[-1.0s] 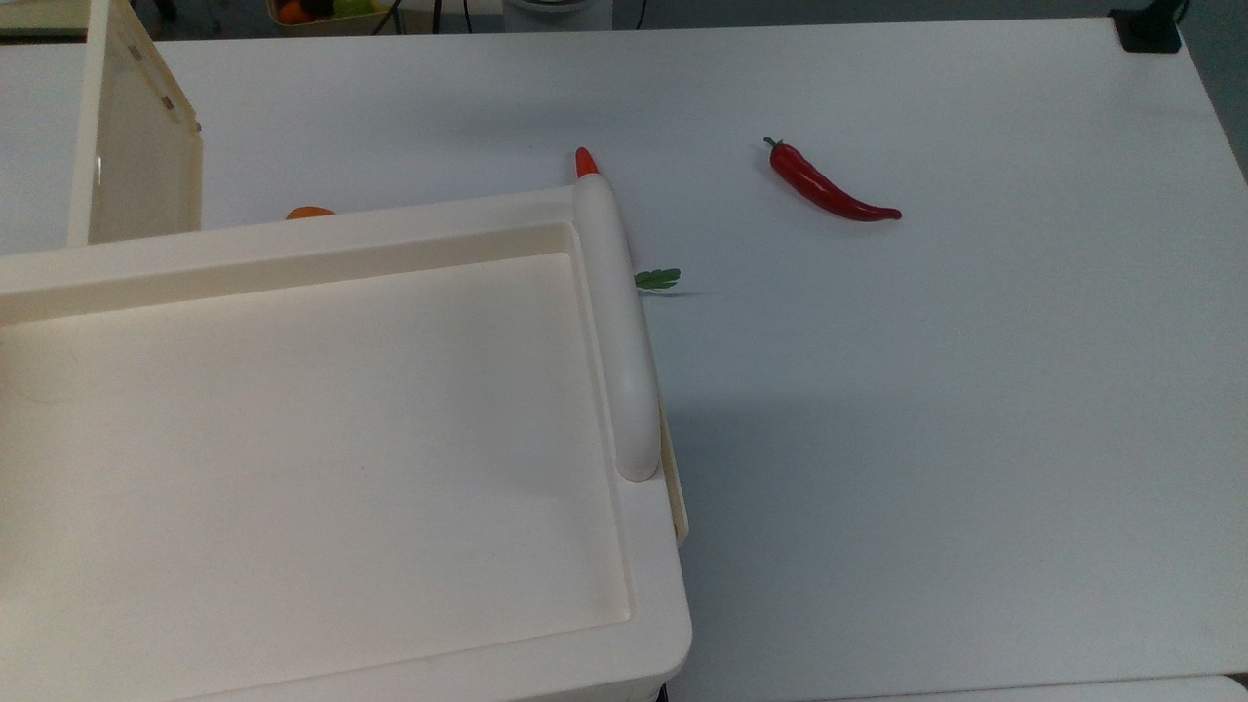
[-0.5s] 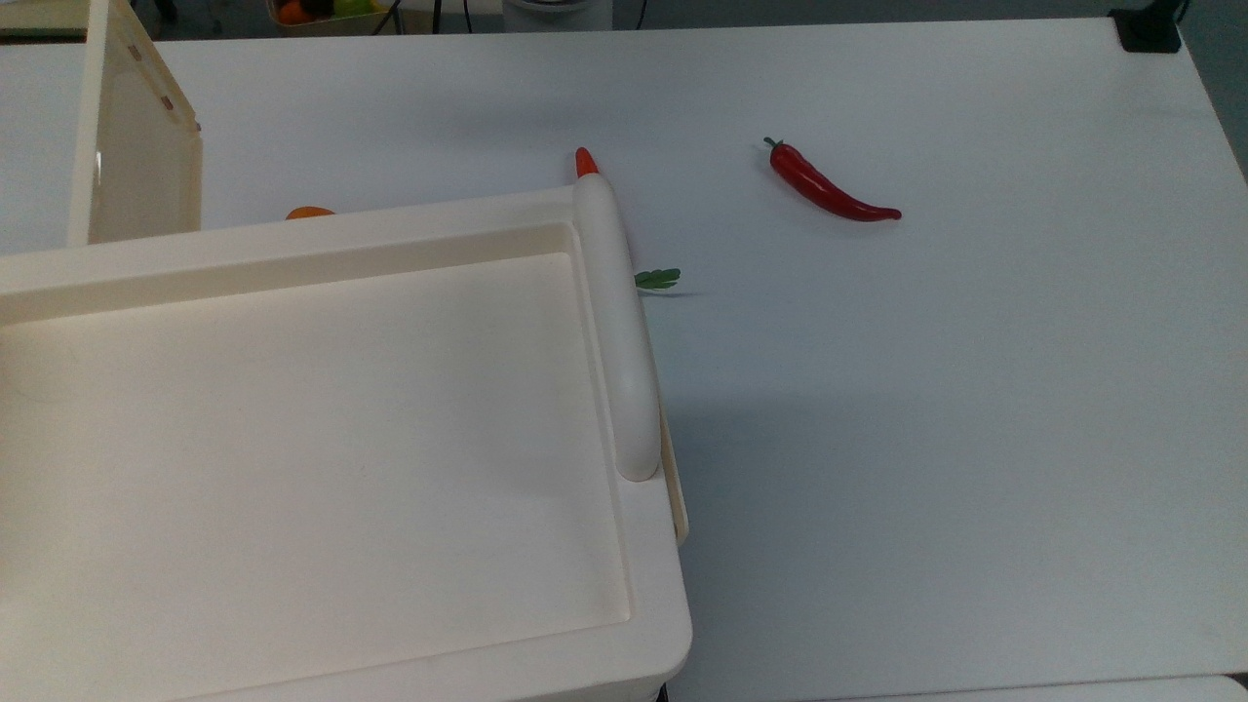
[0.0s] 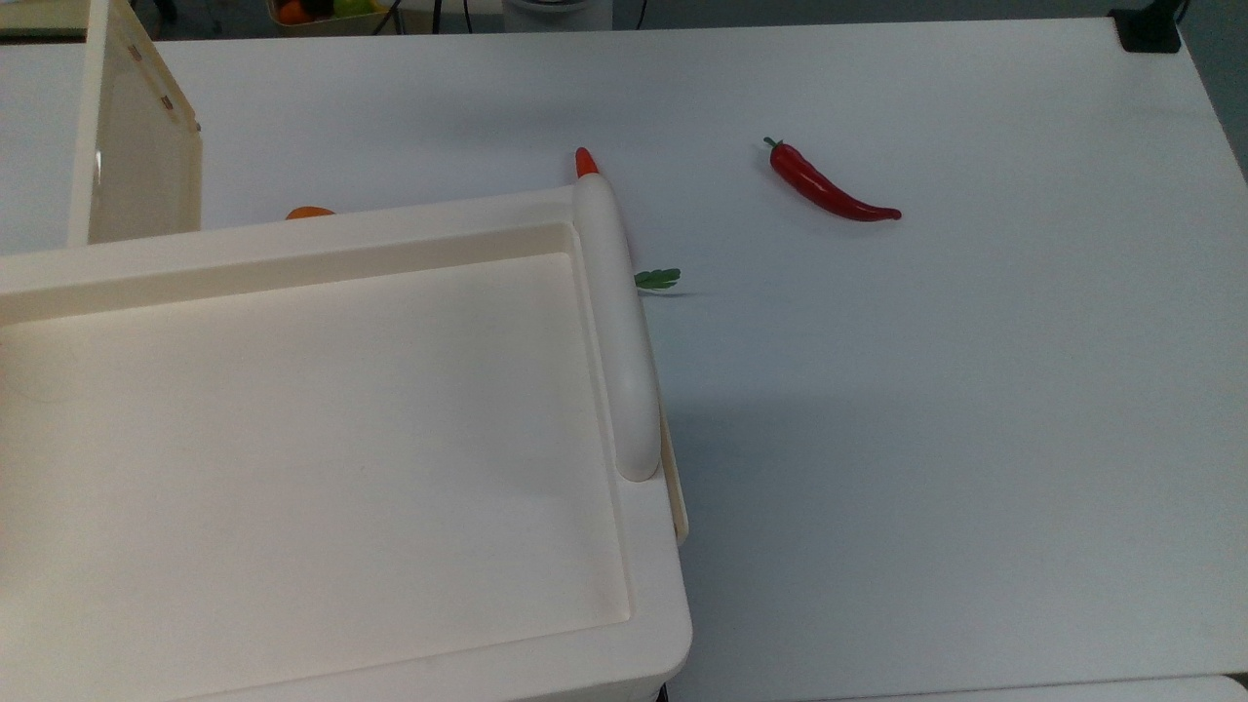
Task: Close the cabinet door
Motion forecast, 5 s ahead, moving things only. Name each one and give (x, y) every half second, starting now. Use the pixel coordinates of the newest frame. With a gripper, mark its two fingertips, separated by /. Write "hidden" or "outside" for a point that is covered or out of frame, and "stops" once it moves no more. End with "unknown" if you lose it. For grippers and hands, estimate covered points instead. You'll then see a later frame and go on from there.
cream cabinet door: (142, 172) (142, 172) (142, 172) (142, 172) (142, 172) (142, 172) (142, 172) (142, 172) (142, 172) (162, 173) (232, 183)
black robot gripper: outside outside outside outside outside outside outside outside outside (118, 101)/(132, 97) (212, 140)/(228, 137)

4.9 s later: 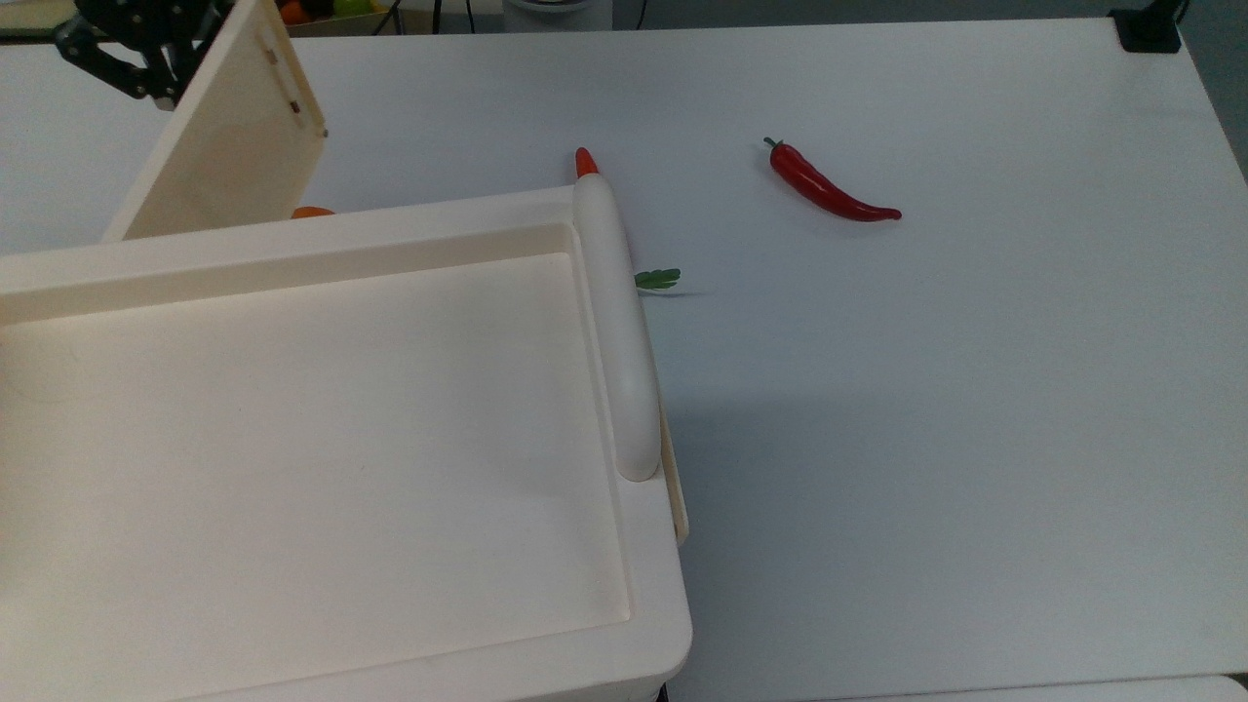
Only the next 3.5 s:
cream cabinet door: (216, 175) (297, 213) (339, 269) hidden hidden hidden hidden hidden
black robot gripper: (187, 133)/(203, 129) (316, 172)/(333, 170) (411, 261)/(429, 259) (420, 288)/(438, 286) (424, 277)/(441, 275) (409, 210)/(429, 211) (367, 106)/(435, 119) (341, 60)/(454, 82)

